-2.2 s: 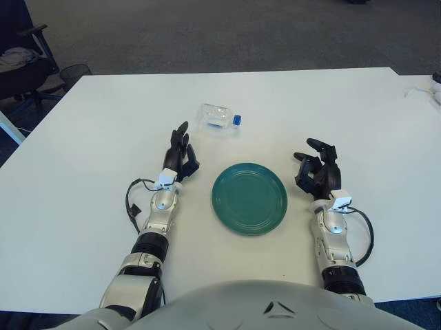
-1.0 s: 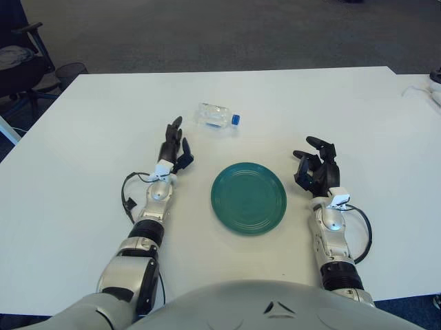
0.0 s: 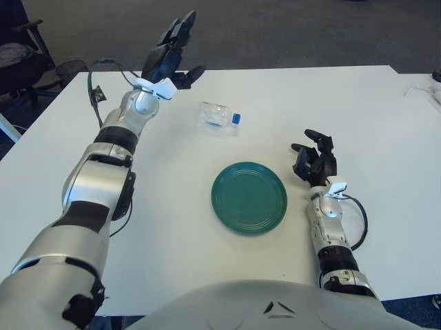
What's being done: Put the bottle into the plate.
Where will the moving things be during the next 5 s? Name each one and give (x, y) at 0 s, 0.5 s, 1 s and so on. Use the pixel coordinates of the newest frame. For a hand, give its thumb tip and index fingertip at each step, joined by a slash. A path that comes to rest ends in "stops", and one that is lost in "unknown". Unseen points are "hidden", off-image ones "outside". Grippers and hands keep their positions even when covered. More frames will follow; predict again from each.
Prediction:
left robot hand: (203, 68)/(194, 12) (227, 95)/(229, 47) (232, 128)/(247, 92) (224, 130)/(247, 92) (218, 127)/(248, 84) (213, 123)/(247, 74) (211, 122)/(243, 74) (212, 127)/(238, 83) (214, 136)/(237, 94) (217, 143)/(236, 103) (221, 146)/(231, 106)
right robot hand: (302, 148)/(305, 131) (301, 145)/(304, 128) (298, 143)/(301, 126) stops

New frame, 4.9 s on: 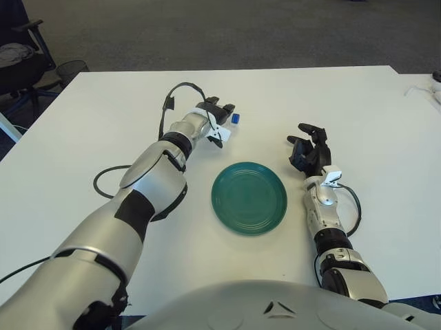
clear plastic bottle with blue cap: (216, 116) (208, 117) (199, 118) (193, 119) (194, 119) (197, 121) (199, 125) (200, 129) (200, 134) (201, 137) (202, 141)
left robot hand: (221, 147)/(234, 107) (219, 143)/(223, 105) (217, 139)/(212, 103) (213, 137)/(205, 102) (215, 135)/(206, 101) (216, 136)/(210, 102) (215, 141)/(214, 105) (209, 150)/(218, 113) (203, 161)/(221, 121) (200, 167)/(222, 126) (197, 170)/(225, 131)

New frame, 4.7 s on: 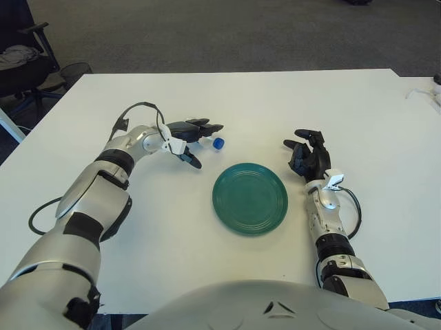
clear plastic bottle with blue cap: (201, 138) (203, 143) (197, 147) (194, 149) (192, 148) (196, 147) (191, 144) (179, 146) (169, 150) (165, 153) (165, 153)
left robot hand: (201, 167)/(223, 126) (194, 173)/(227, 135) (191, 142)/(218, 95) (198, 130)/(224, 62) (203, 123)/(219, 58) (193, 151)/(225, 109) (158, 141)/(203, 122) (152, 154)/(207, 139) (154, 151)/(209, 136) (162, 151)/(215, 135) (162, 152)/(215, 134)

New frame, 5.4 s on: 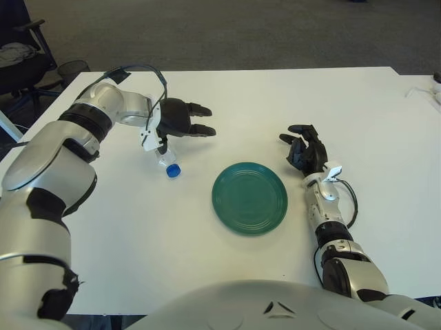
clear plastic bottle with blue cap: (165, 153) (165, 153) (167, 152) (170, 150) (173, 149) (175, 149) stops
left robot hand: (163, 153)/(215, 133) (160, 154)/(210, 131) (159, 152)/(209, 128) (154, 151)/(206, 129) (150, 152)/(202, 132) (151, 155)/(202, 134) (152, 157)/(201, 136) (158, 155)/(202, 133) (163, 151)/(205, 129) (163, 150)/(202, 130) (165, 149)/(196, 136)

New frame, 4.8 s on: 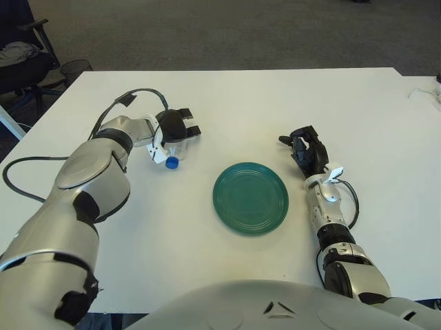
clear plastic bottle with blue cap: (175, 146) (174, 146) (175, 148) (176, 149) (176, 149) (183, 137) (193, 119) (198, 92) (213, 111) (219, 145) (223, 166)
left robot hand: (164, 150)/(199, 134) (165, 148)/(192, 138) (166, 148)/(193, 140) (167, 149)/(194, 142) (166, 149)/(194, 142) (170, 137)/(204, 127) (177, 123)/(218, 107) (177, 102)/(226, 74) (190, 114)/(249, 97) (197, 141)/(258, 140) (202, 160)/(259, 167)

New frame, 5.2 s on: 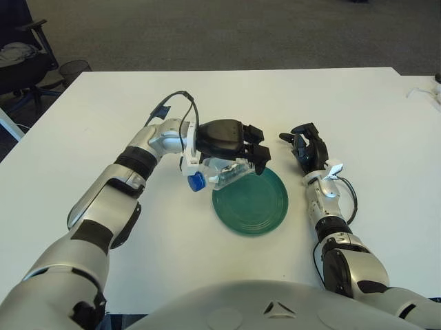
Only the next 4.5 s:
clear plastic bottle with blue cap: (224, 171) (224, 175) (237, 177) (238, 180) (245, 180) (245, 181) (243, 189) (242, 196) (249, 214) (285, 245)
green plate: (249, 199) (249, 199) (249, 199) (249, 199) (249, 199) (249, 199) (243, 201) (238, 204) stops
left robot hand: (205, 164)/(259, 173) (205, 167)/(259, 176) (218, 171)/(271, 179) (220, 173)/(272, 181) (226, 173)/(278, 182) (227, 175)/(279, 184) (229, 182)/(287, 182) (232, 188)/(295, 180) (240, 197)/(298, 175) (245, 199)/(299, 175)
right robot hand: (298, 135)/(291, 131) (298, 135)/(292, 131) (295, 135)/(290, 131) (295, 135)/(290, 131) (294, 134)/(291, 131) (294, 134)/(291, 131) (286, 156)/(290, 144) (279, 178)/(288, 157) (290, 166)/(283, 132) (300, 148)/(289, 121)

